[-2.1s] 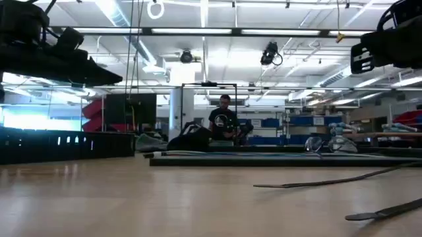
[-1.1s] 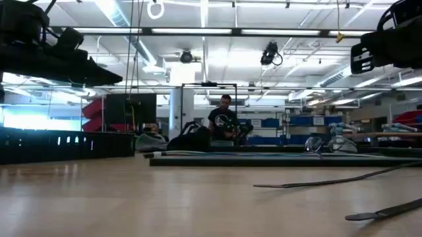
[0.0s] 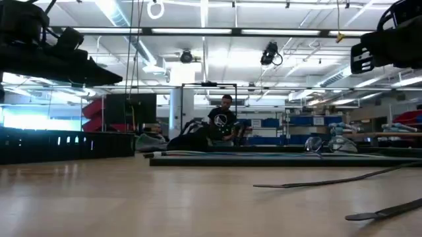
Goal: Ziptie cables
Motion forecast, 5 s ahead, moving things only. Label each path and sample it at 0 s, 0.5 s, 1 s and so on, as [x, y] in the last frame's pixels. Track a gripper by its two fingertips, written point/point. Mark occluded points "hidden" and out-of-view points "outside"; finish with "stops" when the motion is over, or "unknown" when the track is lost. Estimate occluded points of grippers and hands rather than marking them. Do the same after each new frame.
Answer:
left gripper: [122, 78]/[122, 80] [122, 71]/[121, 74] [123, 64]/[120, 69] [129, 51]/[126, 57] [136, 36]/[134, 44] [152, 25]/[150, 36] [198, 29]/[202, 48] [245, 33]/[253, 59] [260, 40]/[272, 67] [267, 52]/[275, 74] [317, 83]/[311, 99]
right gripper: outside outside outside outside outside [311, 48]/[315, 51] [325, 74]/[342, 76] [339, 101]/[368, 102] [371, 118]/[397, 115] [373, 125]/[388, 123] [354, 110]/[362, 111]

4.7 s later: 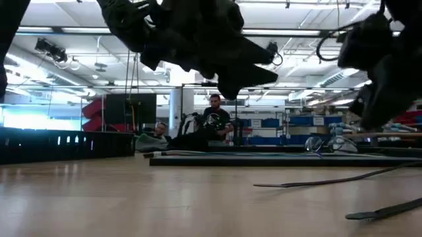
black cable tie: [343, 180] [343, 180] [343, 180] [343, 180] [342, 180] [340, 180] [337, 179] [330, 172] [341, 130] [287, 71] [208, 36]
black cable tie: [388, 211] [388, 211] [388, 211] [388, 211] [388, 211] [388, 211] [386, 211] [378, 208] [375, 206] stops
left gripper: [273, 58]/[278, 77] [346, 99]/[334, 113] [406, 136]/[379, 145] [410, 146]/[382, 153] [417, 137]/[389, 145] [420, 155]/[394, 156] [421, 170]/[400, 167] [414, 172]/[409, 170] [392, 128]/[389, 129] [327, 72]/[323, 73] [245, 32]/[242, 34]
right gripper: [363, 128]/[373, 128] [348, 99]/[354, 100] [337, 76]/[340, 79] [338, 79]/[341, 82] [338, 79]/[341, 82] [338, 80]/[341, 82] [338, 81]/[341, 83] [338, 82]/[341, 84] [330, 62]/[333, 65] [322, 36]/[323, 39] [319, 30]/[319, 34]

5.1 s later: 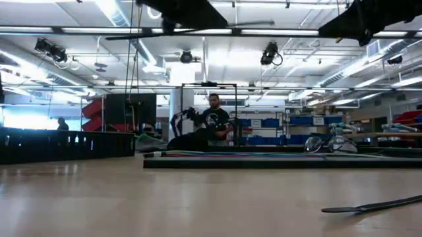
black cable tie: [191, 31] [172, 31] [153, 31] [152, 32] [164, 33] [172, 34] [180, 40] [190, 51] [199, 66] [198, 68] [198, 69]
left gripper: [228, 25]/[226, 27] [207, 15]/[205, 16] [186, 4]/[184, 4] [184, 0]/[182, 1] [194, 1]/[192, 3] [200, 1]/[198, 3] [208, 4]/[206, 7] [212, 8]/[210, 8] [205, 9]/[204, 0] [214, 7]/[213, 2] [221, 5]/[219, 3]
right gripper: [318, 30]/[319, 34] [267, 28]/[268, 34] [216, 26]/[217, 34] [194, 23]/[195, 27] [191, 18]/[194, 17] [189, 16]/[193, 12] [188, 26]/[190, 26] [190, 41]/[191, 44] [198, 51]/[200, 55] stops

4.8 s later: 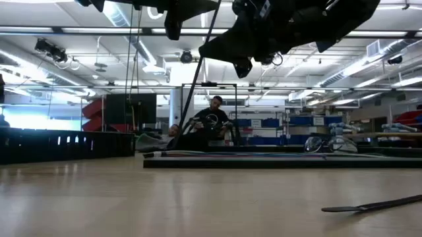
black cable tie: [198, 69] [198, 69] [198, 69] [198, 68] [197, 66] [190, 58] [180, 47] [196, 32] [203, 27] [207, 27] [211, 29]
left gripper: [219, 5]/[218, 3] [223, 4]/[221, 2] [226, 2]/[224, 1] [226, 2]/[224, 1] [220, 7]/[219, 8] [208, 10]/[207, 14] [193, 13]/[193, 16] [196, 0]/[196, 0] [204, 0]/[204, 0] [208, 0]/[208, 0] [211, 0]/[211, 0]
right gripper: [198, 49]/[200, 54] [198, 49]/[200, 54] [199, 49]/[200, 54] [199, 50]/[200, 55] [197, 55]/[199, 60] [199, 48]/[201, 57] [204, 31]/[206, 49] [209, 16]/[214, 40] [210, 17]/[214, 36] [210, 17]/[215, 36] [210, 21]/[215, 39]

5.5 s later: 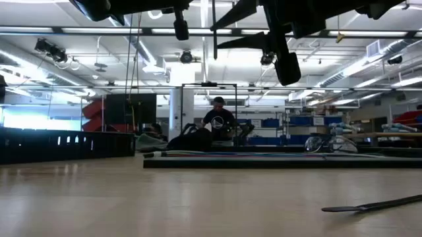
black cable tie: [214, 28] [215, 24] [214, 21] [208, 38] [185, 84] [143, 91] [143, 99] [131, 105] [129, 105] [131, 113] [148, 119]
left gripper: [213, 0]/[213, 0] [214, 0]/[214, 0] [216, 3]/[216, 3] [210, 25]/[209, 29] [188, 80]/[186, 82] [148, 102]/[146, 103] [146, 107]/[144, 109] [133, 113]/[131, 114] [130, 111]/[128, 112] [123, 115]/[127, 113] [134, 115]/[138, 112]
right gripper: [210, 29]/[216, 47] [210, 28]/[213, 43] [210, 32]/[211, 36] [196, 32]/[197, 35] [166, 85]/[167, 88] [132, 100]/[134, 103] [141, 107]/[142, 111] [127, 120]/[129, 124] [127, 115]/[128, 120] [131, 126]/[133, 131] [146, 127]/[148, 132]

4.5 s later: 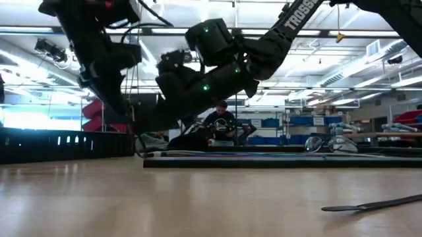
black cable tie: [131, 113] [148, 119] [164, 125] [199, 123] [260, 107] [271, 93] [273, 82] [275, 70] [268, 64] [237, 84] [246, 111]
bundle of coloured cables: [264, 155] [265, 155] [266, 155] [266, 155] [266, 155] [266, 155] [271, 149] [276, 143] [279, 139] [275, 140] [266, 145]
left gripper: [123, 115]/[127, 113] [134, 115]/[138, 112] [144, 116]/[149, 111] [157, 114]/[161, 109] [171, 107]/[173, 105] [164, 149]/[169, 146] [185, 133]/[189, 131] [206, 118]/[209, 116] [222, 104]/[224, 102] [212, 102]/[215, 100] [191, 111]/[195, 110]
right gripper: [131, 126]/[133, 131] [146, 127]/[148, 132] [162, 129]/[163, 132] [193, 118]/[195, 121] [247, 89]/[249, 92] [260, 77]/[262, 80] [265, 50]/[266, 52] [270, 22]/[271, 23] [265, 9]/[266, 10] [230, 58]/[231, 61] [240, 104]/[242, 107]

